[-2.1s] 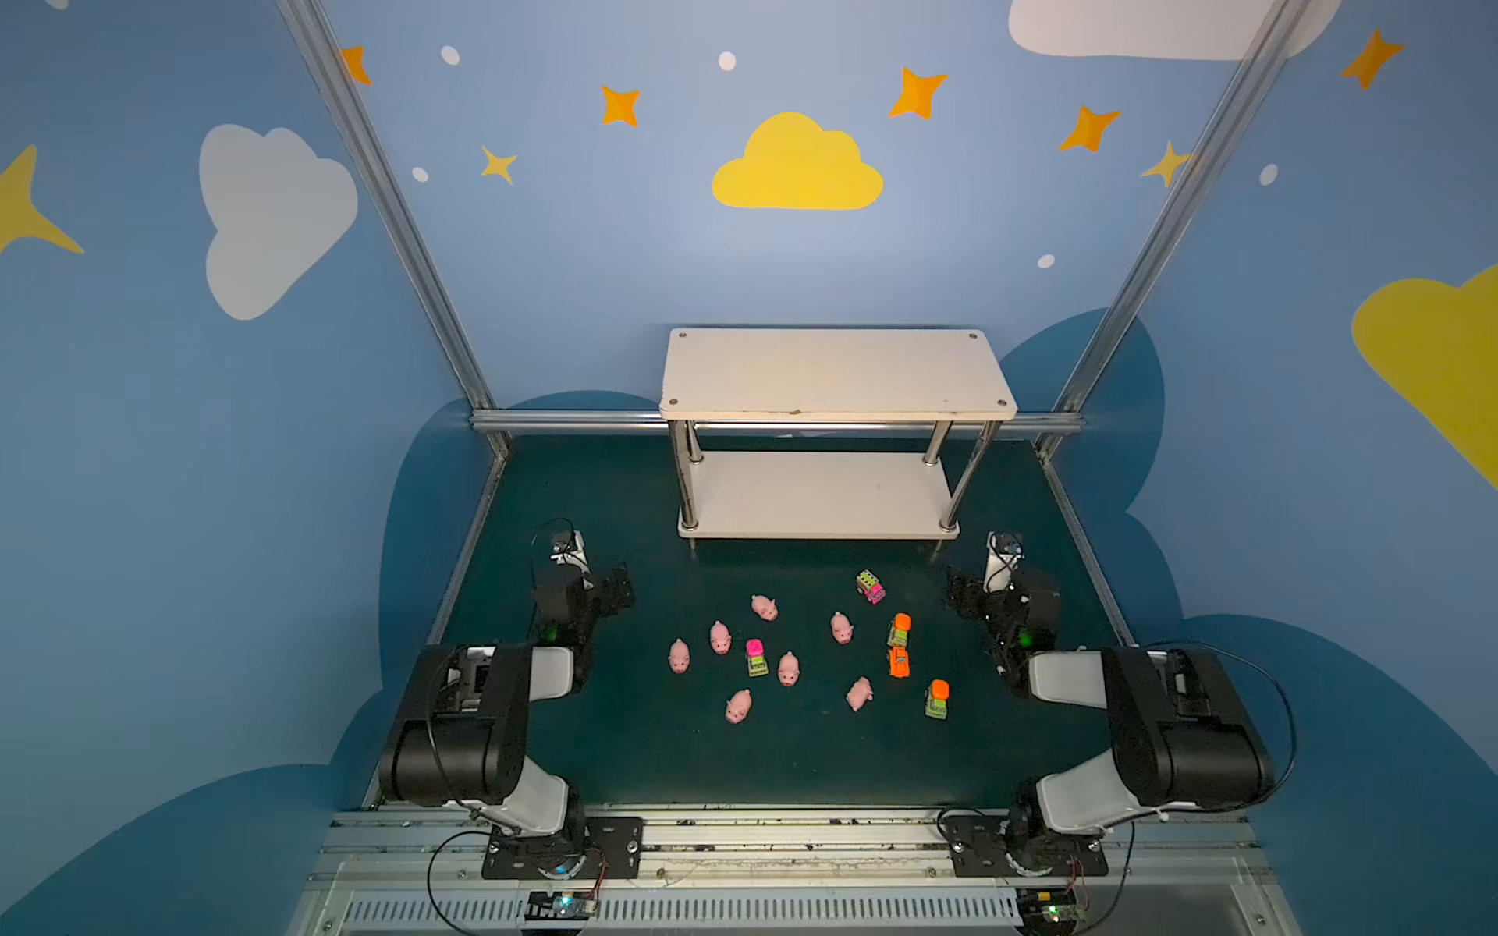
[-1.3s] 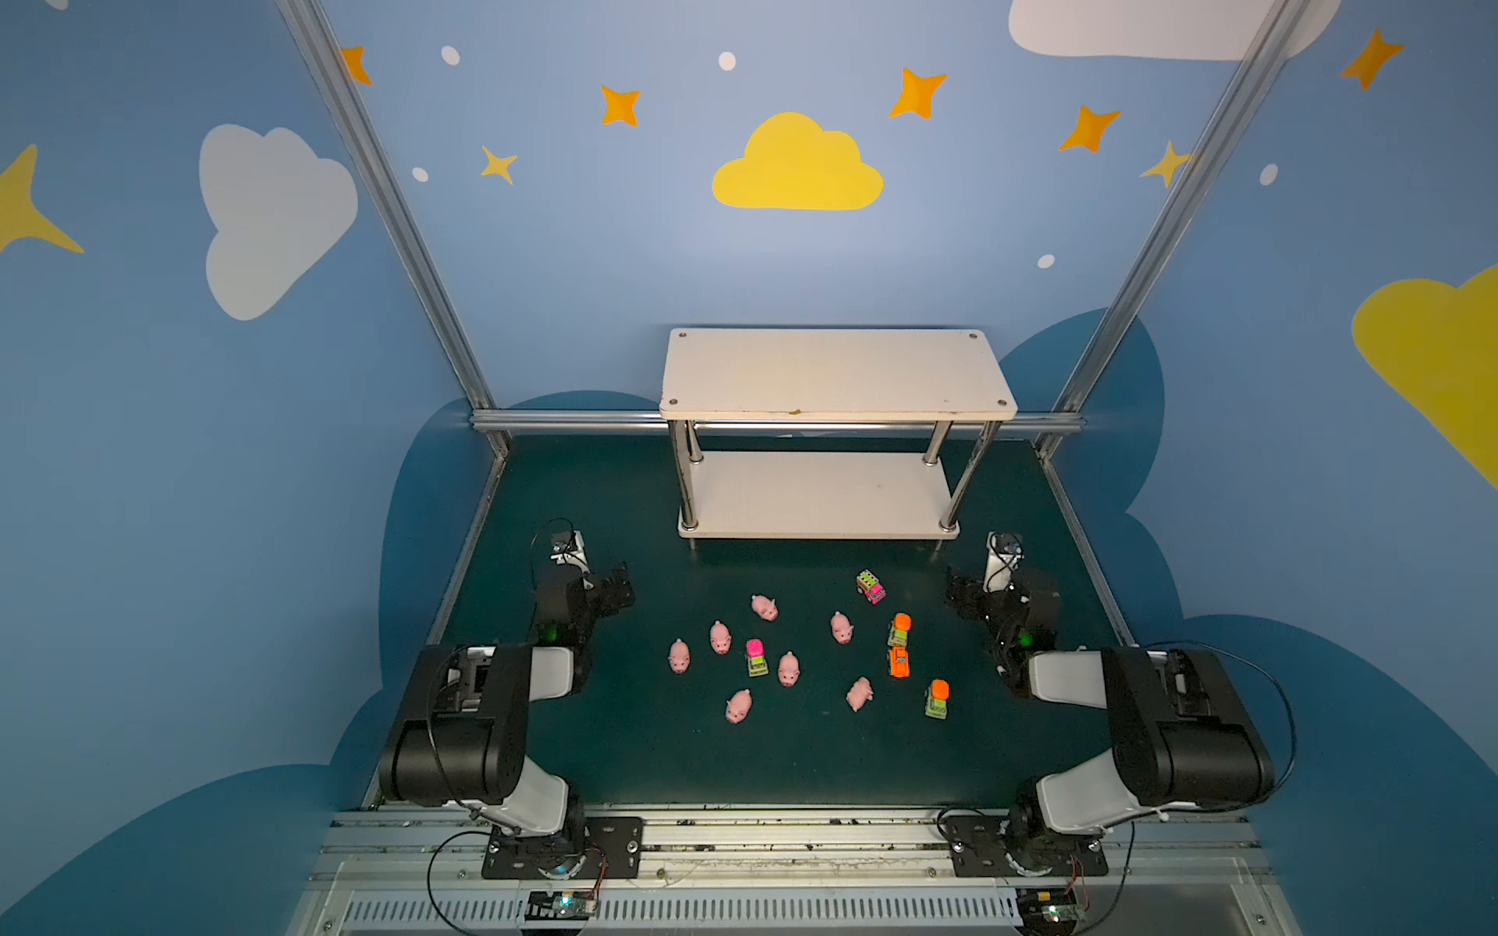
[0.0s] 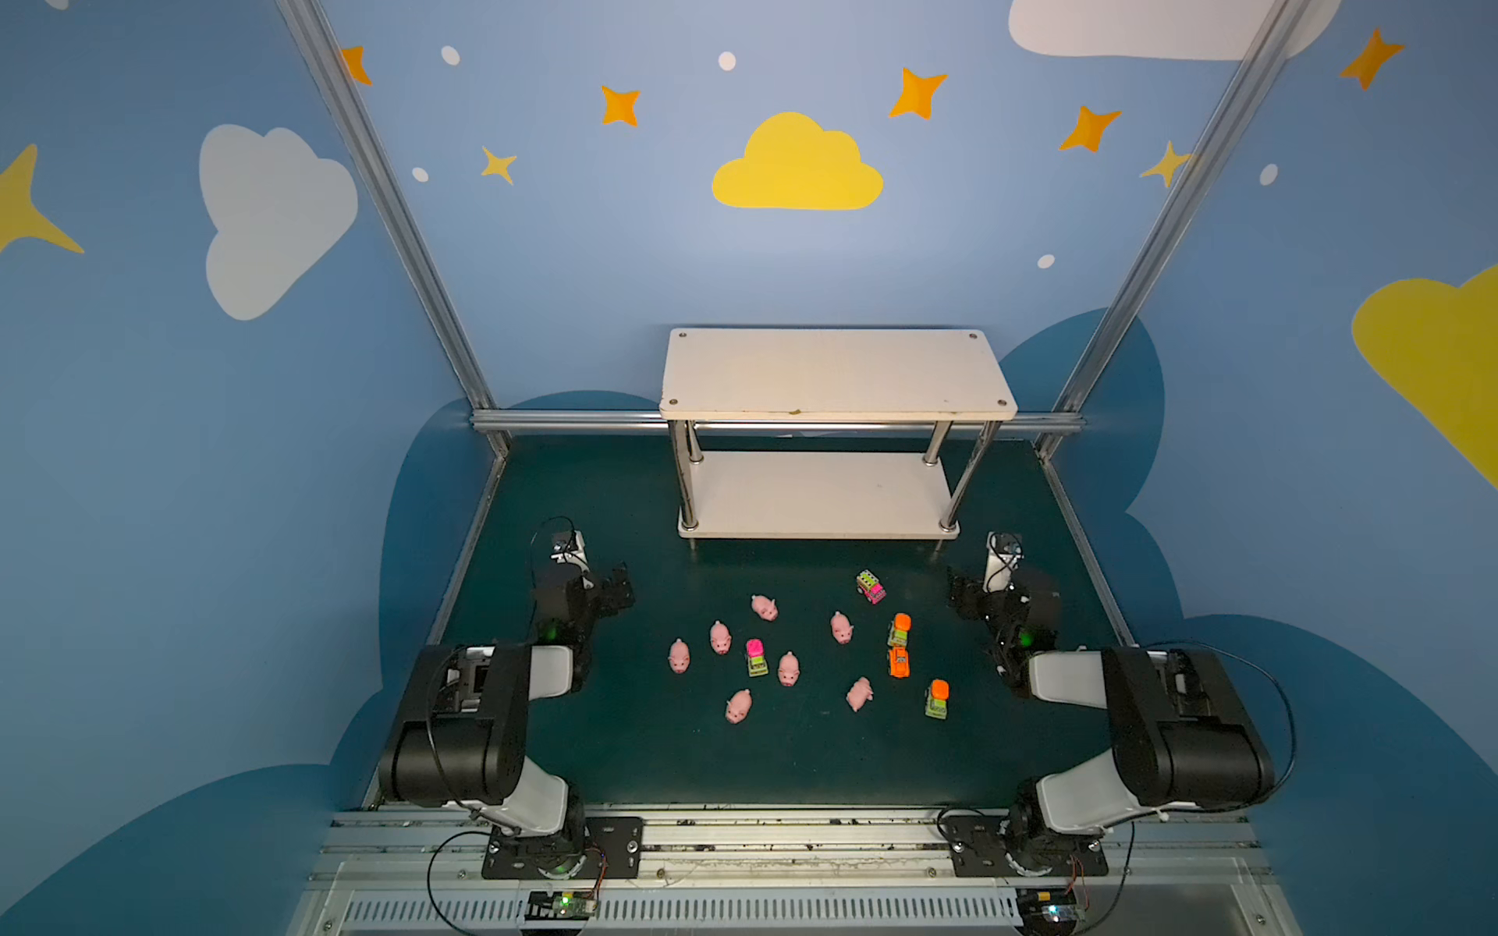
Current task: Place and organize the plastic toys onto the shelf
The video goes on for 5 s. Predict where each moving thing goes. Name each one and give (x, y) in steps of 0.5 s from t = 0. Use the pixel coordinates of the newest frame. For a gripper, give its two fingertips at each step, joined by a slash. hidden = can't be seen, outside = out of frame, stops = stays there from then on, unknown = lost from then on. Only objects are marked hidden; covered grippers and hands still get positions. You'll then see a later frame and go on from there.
left gripper: (625, 566)/(595, 573) (641, 545)/(611, 550) (697, 569)/(667, 569) (705, 613)/(676, 613) (709, 622)/(681, 620) (713, 619)/(685, 616) stops
right gripper: (948, 576)/(976, 578) (948, 531)/(978, 531) (906, 583)/(936, 580) (875, 601)/(903, 594) (857, 580)/(882, 573) stops

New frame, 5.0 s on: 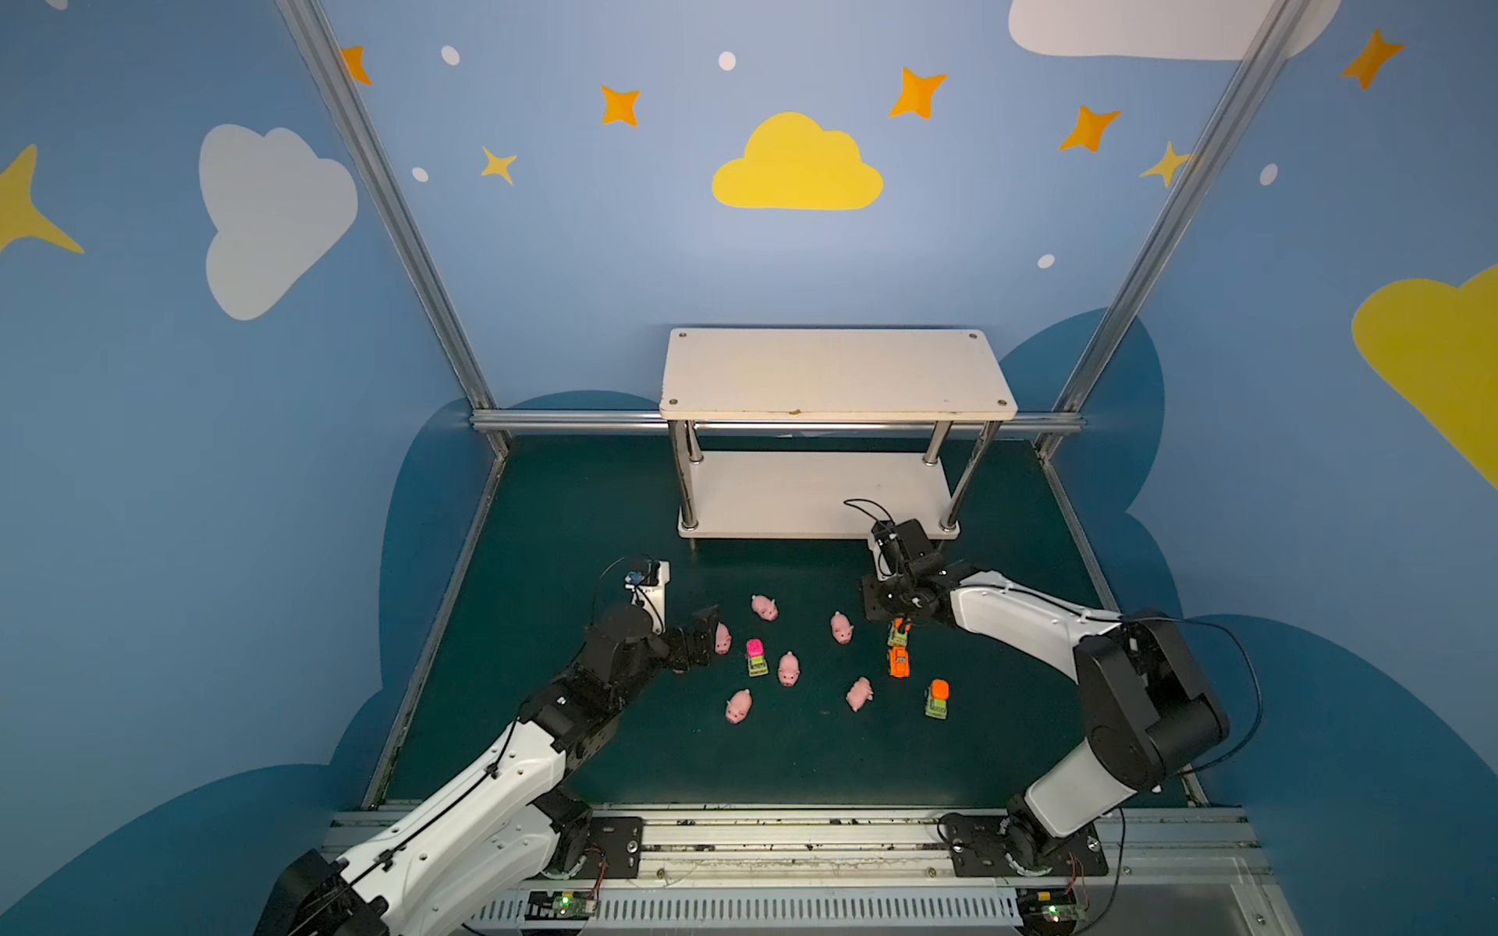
pink and green toy truck: hidden hidden hidden (929, 503) (953, 402) (948, 375) (960, 379) hidden hidden (955, 377) (955, 377)
left gripper: (716, 608)/(688, 606) (717, 606)/(688, 603) (723, 601)/(693, 599) (775, 578)/(744, 572) (830, 557)/(798, 550) (829, 558)/(796, 550) (829, 561)/(798, 551) (828, 556)/(798, 547) (824, 553)/(793, 544) (807, 555)/(775, 548) (775, 600)/(742, 592)
right gripper: (864, 587)/(882, 580) (872, 593)/(890, 586) (885, 573)/(903, 569) (919, 506)/(938, 502) (941, 409)/(963, 404) (937, 380)/(958, 375) (948, 381)/(971, 377) (937, 381)/(970, 377) (935, 380)/(974, 376) (949, 401)/(987, 396) (943, 524)/(980, 522)

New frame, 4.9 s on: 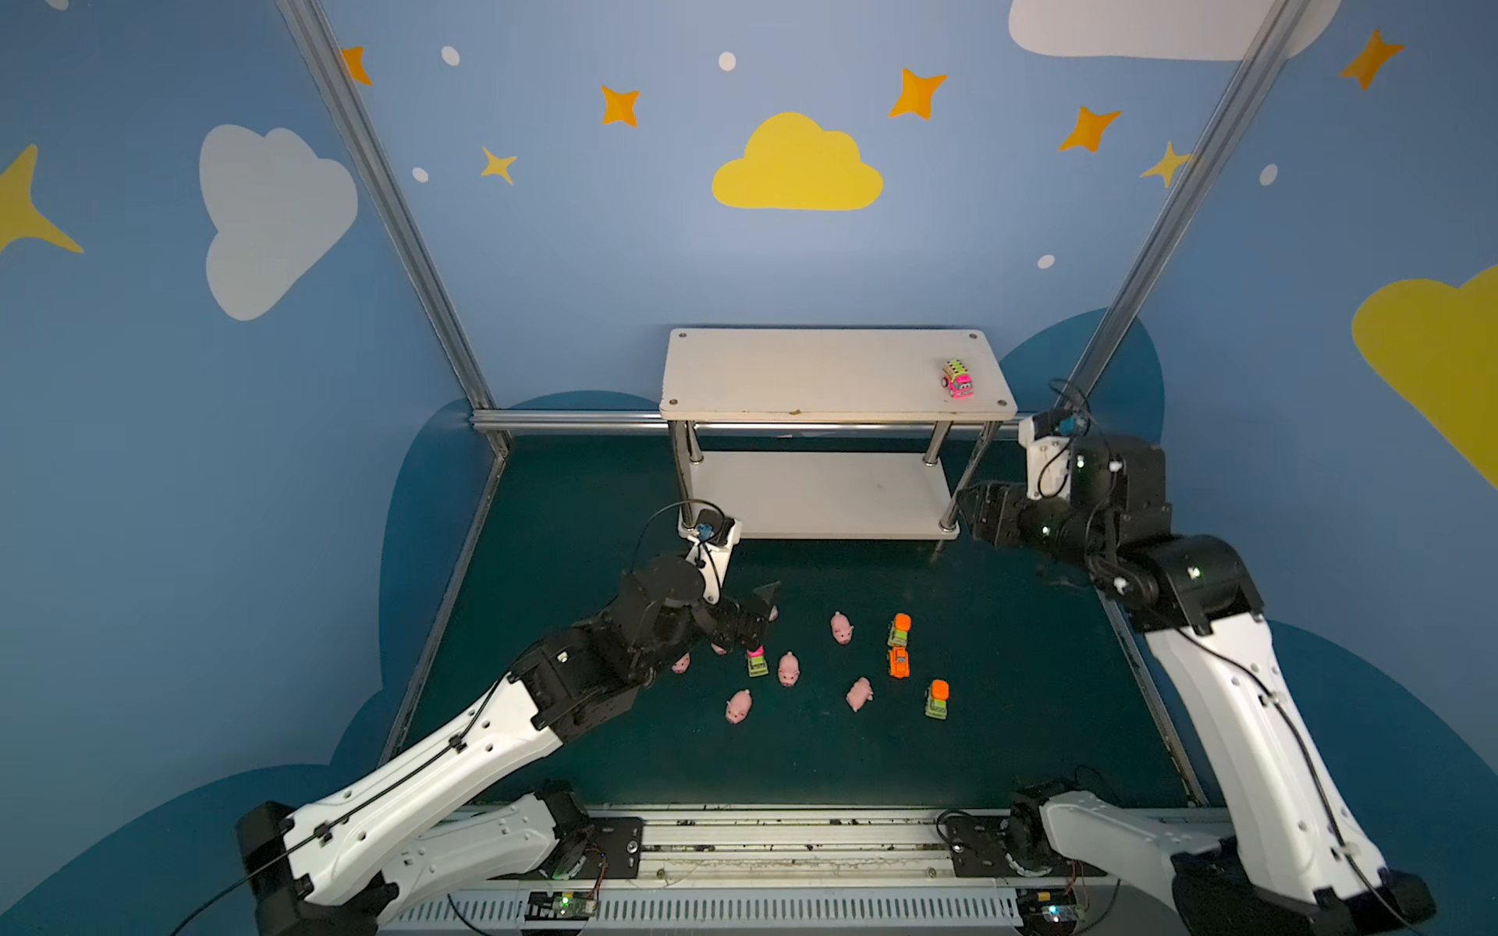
orange and green toy truck: (899, 629) (899, 629) (899, 629) hidden hidden hidden hidden hidden hidden (929, 433) (929, 395)
left gripper: (779, 585)/(747, 578) (759, 643)/(727, 633) (757, 663)/(727, 652) (769, 667)/(741, 653) (771, 658)/(743, 646) (771, 650)/(743, 640) (766, 642)/(738, 635) (763, 639)/(735, 632) (769, 626)/(739, 619) (774, 621)/(743, 614) (775, 612)/(745, 605)
right gripper: (955, 496)/(992, 494) (907, 604)/(941, 602) (890, 633)/(920, 630) (887, 628)/(915, 626) (885, 622)/(913, 622) (883, 622)/(909, 622) (882, 622)/(904, 622) (884, 613)/(905, 613) (900, 551)/(921, 551) (915, 455)/(938, 455) (908, 394)/(931, 391)

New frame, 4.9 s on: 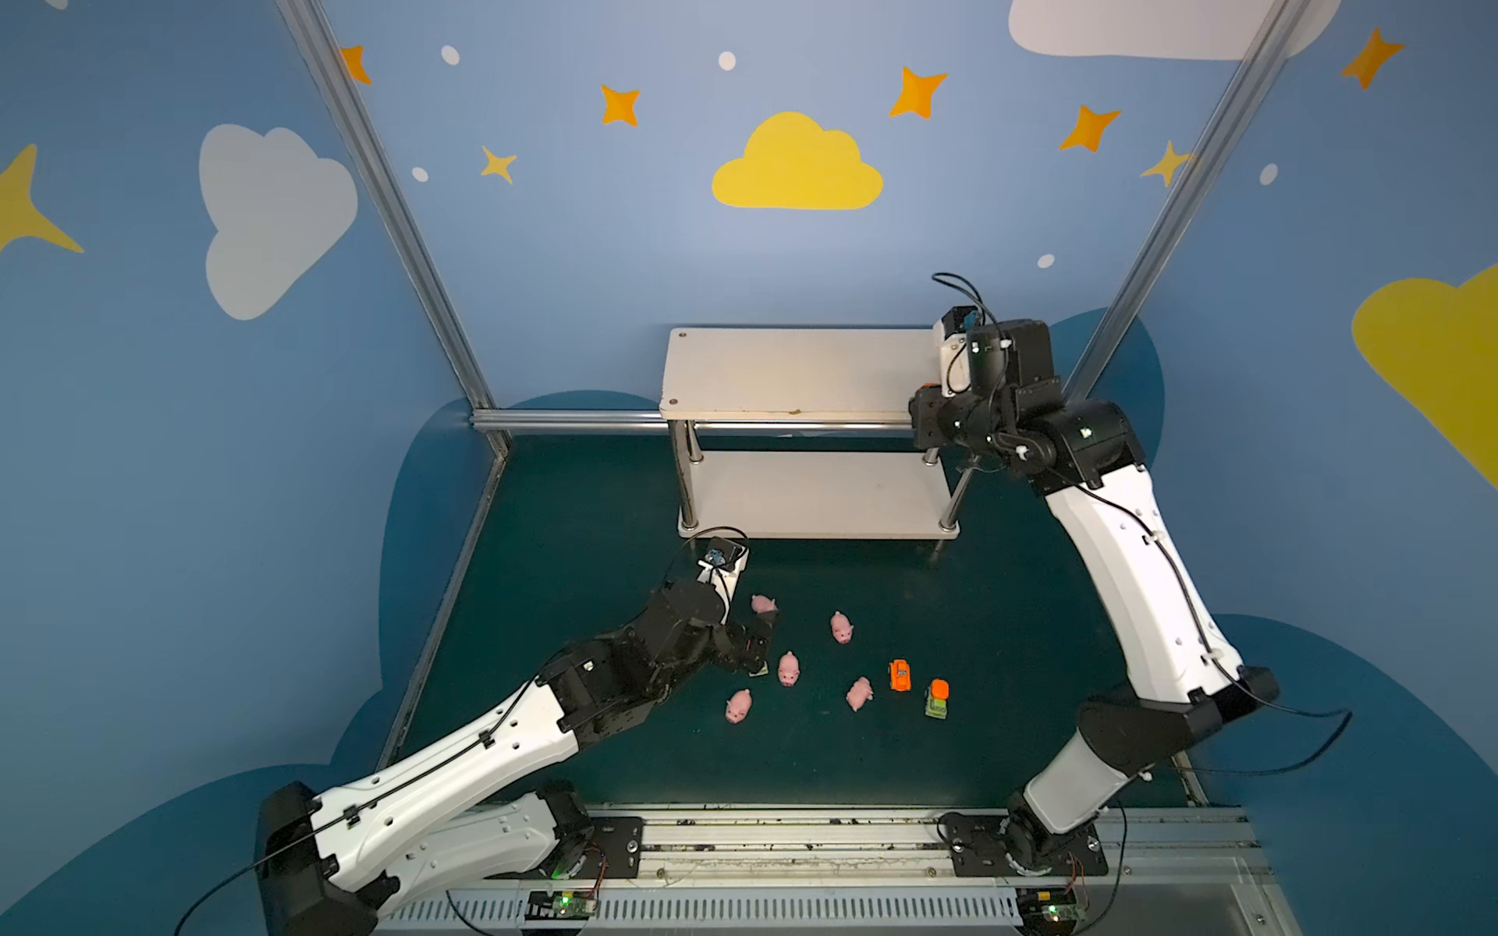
left gripper: (775, 615)/(744, 608) (777, 603)/(747, 596) (777, 597)/(747, 590) (777, 595)/(747, 588) (778, 596)/(747, 589) (782, 605)/(749, 598) (786, 666)/(756, 656) (812, 720)/(781, 704) (805, 711)/(776, 695) (793, 688)/(764, 675) (787, 669)/(759, 659)
right gripper: (915, 400)/(939, 398) (891, 379)/(915, 377) (886, 381)/(915, 379) (881, 378)/(917, 376) (887, 382)/(926, 380) (913, 424)/(950, 422) (918, 607)/(953, 605) (927, 686)/(957, 686) stops

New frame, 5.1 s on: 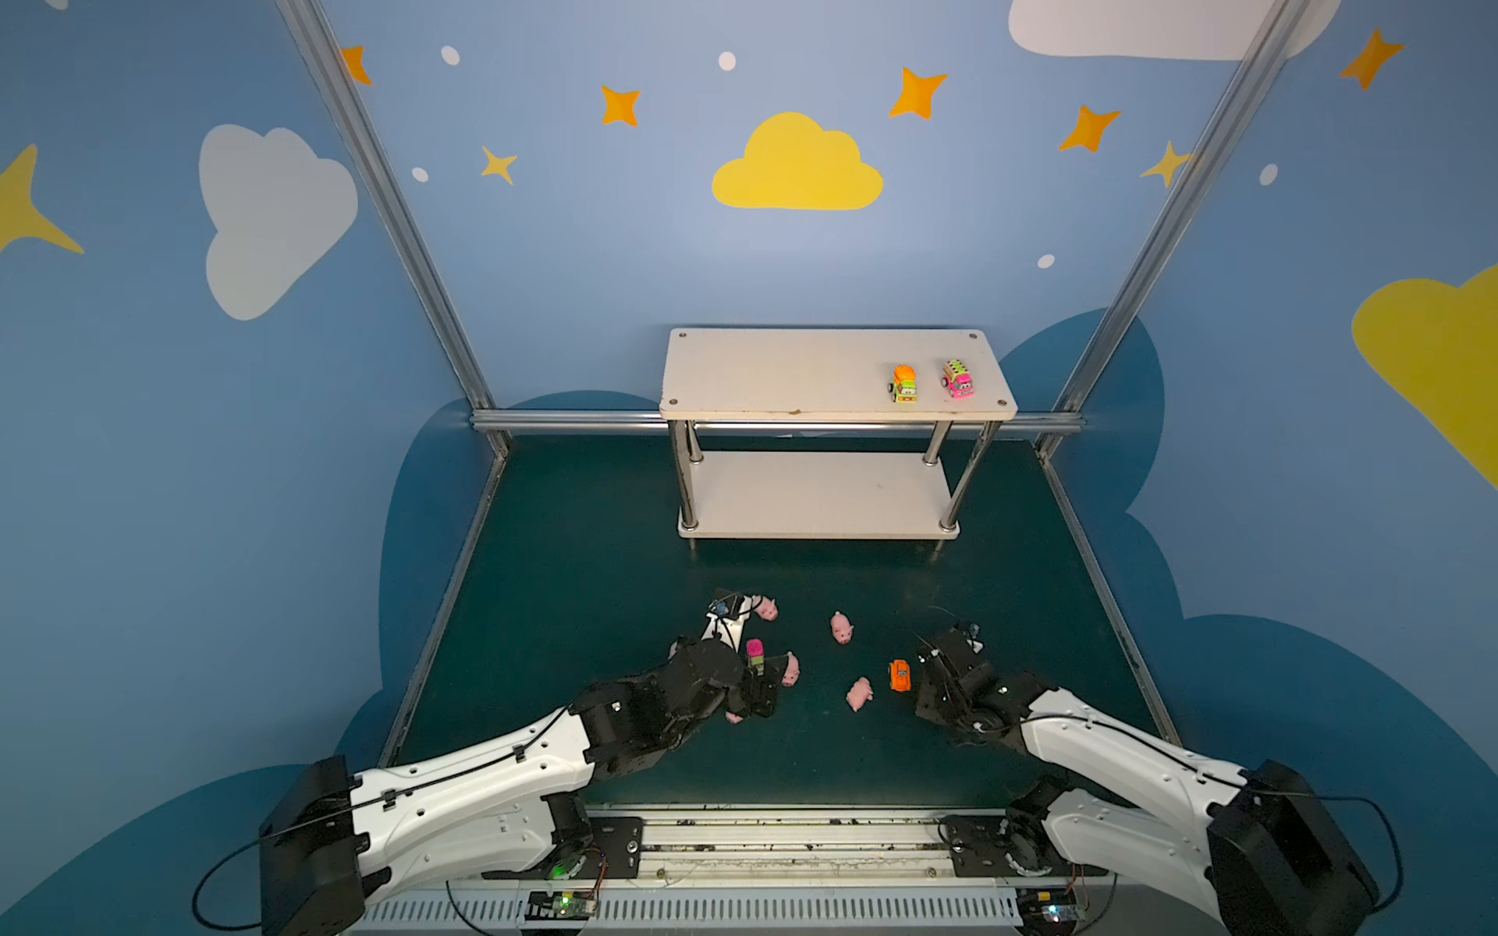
orange and green toy truck: hidden hidden hidden hidden hidden hidden hidden hidden hidden (857, 407) (860, 377)
left gripper: (786, 665)/(758, 655) (786, 662)/(758, 653) (782, 658)/(754, 650) (779, 655)/(751, 648) (777, 655)/(749, 648) (775, 655)/(747, 648) (769, 653)/(741, 646) (760, 638)/(730, 633) (746, 617)/(715, 615) (737, 606)/(707, 606) (734, 601)/(704, 601)
right gripper: (920, 690)/(950, 693) (922, 690)/(948, 693) (921, 690)/(944, 693) (920, 690)/(941, 693) (917, 690)/(938, 693) (914, 688)/(935, 691) (909, 662)/(930, 664) (897, 597)/(918, 598) (867, 504)/(890, 503) (845, 412)/(868, 409) (848, 382)/(872, 380)

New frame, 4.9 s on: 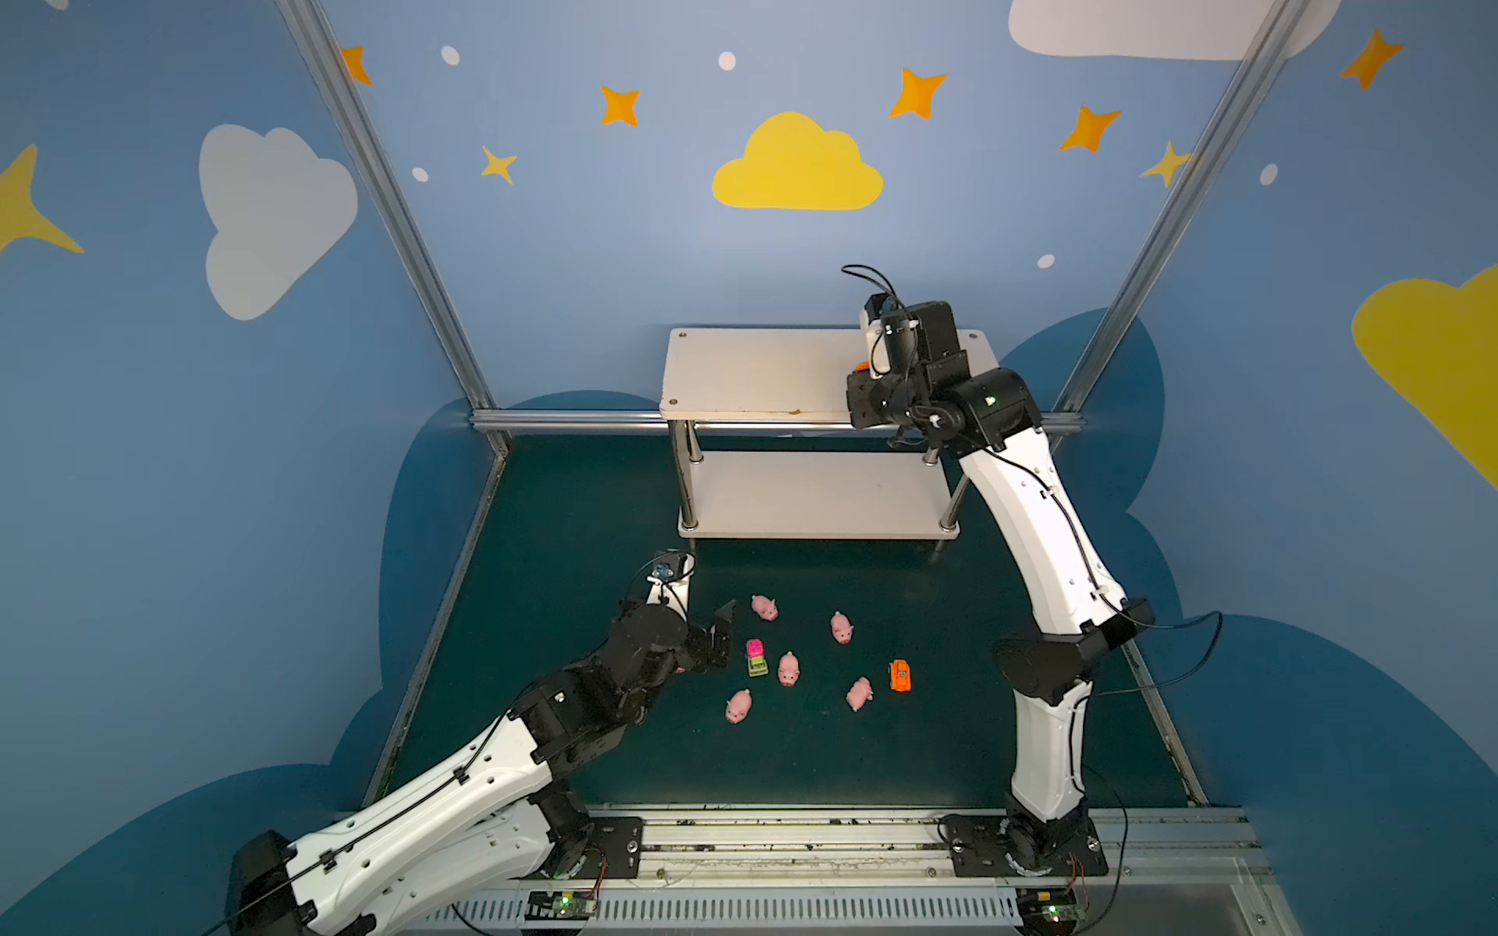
left gripper: (735, 601)/(705, 601) (733, 599)/(702, 599) (733, 597)/(702, 597) (733, 597)/(702, 597) (733, 595)/(702, 595) (735, 590)/(705, 590) (723, 598)/(690, 598) (717, 650)/(686, 646) (759, 653)/(730, 643) (814, 627)/(791, 611) (822, 620)/(798, 604)
right gripper: (850, 381)/(873, 379) (843, 384)/(866, 381) (841, 384)/(866, 381) (829, 382)/(868, 380) (821, 374)/(863, 372) (819, 365)/(861, 363) (875, 425)/(915, 423) (891, 595)/(924, 593) (888, 663)/(918, 660) stops

